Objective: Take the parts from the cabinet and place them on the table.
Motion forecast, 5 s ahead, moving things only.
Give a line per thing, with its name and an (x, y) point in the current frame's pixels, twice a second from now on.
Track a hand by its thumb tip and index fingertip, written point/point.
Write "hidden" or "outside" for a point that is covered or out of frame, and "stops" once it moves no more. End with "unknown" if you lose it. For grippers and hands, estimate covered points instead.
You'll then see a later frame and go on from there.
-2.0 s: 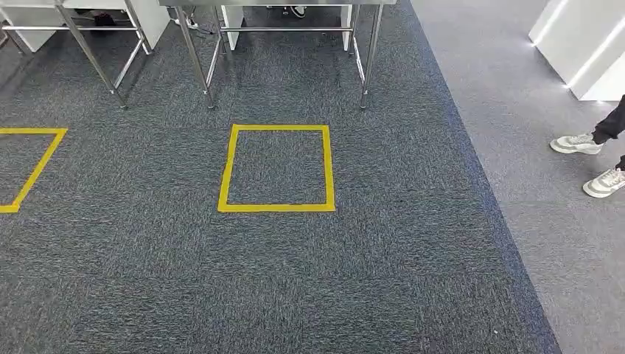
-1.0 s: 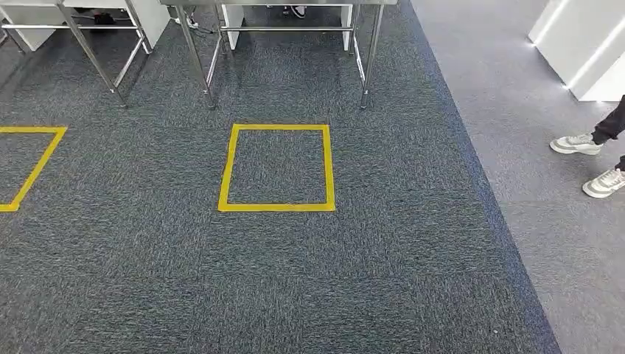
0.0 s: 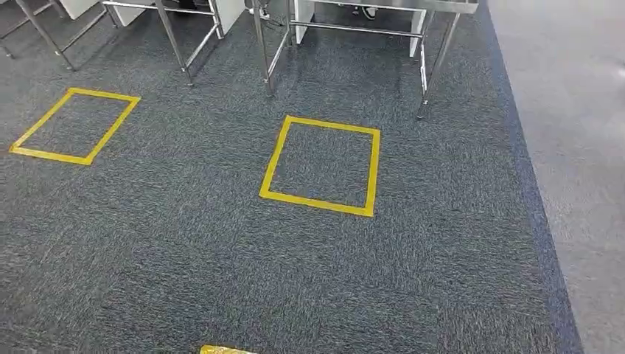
five-fingered robot hand: outside outside outside (91, 126)/(91, 139) (151, 101)/(150, 114) (208, 88)/(206, 100) (268, 86)/(266, 98) (328, 84)/(325, 95) (393, 90)/(388, 101) (458, 109)/(451, 119) (523, 144)/(511, 153)

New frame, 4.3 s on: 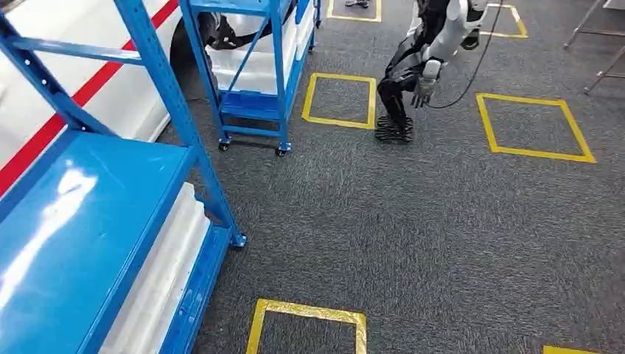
five-fingered robot hand: (433, 95)/(427, 106) (497, 130)/(487, 139) (561, 166)/(547, 173) (600, 187)/(583, 194) outside outside outside outside outside outside outside

